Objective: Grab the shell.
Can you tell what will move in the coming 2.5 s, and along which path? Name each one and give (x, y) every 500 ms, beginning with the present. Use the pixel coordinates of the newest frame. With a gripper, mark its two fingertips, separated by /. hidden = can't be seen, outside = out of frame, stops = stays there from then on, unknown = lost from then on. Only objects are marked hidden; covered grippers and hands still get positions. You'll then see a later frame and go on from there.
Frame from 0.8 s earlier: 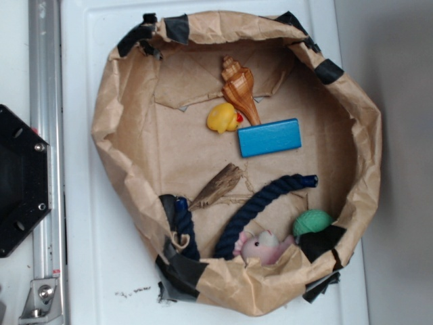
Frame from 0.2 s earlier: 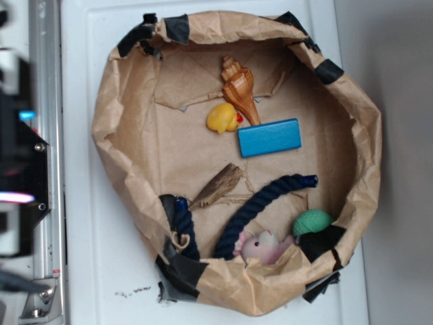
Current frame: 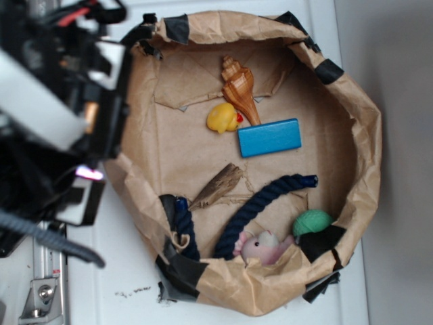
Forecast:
orange-brown spiral shell: (240, 89) (240, 89) (240, 89) (240, 89) (244, 95) (246, 102)
yellow rubber duck: (224, 118) (224, 118) (224, 118) (224, 119) (231, 125) (231, 131)
blue rectangular block: (269, 137) (269, 137) (269, 137) (269, 137) (271, 142) (273, 148)
green ball: (313, 228) (313, 228) (312, 227) (300, 219) (292, 211) (292, 211)
black robot gripper: (76, 202)/(108, 65) (143, 158)/(177, 77) (191, 123)/(232, 82) (207, 106)/(262, 80) (218, 113)/(269, 87) (220, 118)/(274, 95)

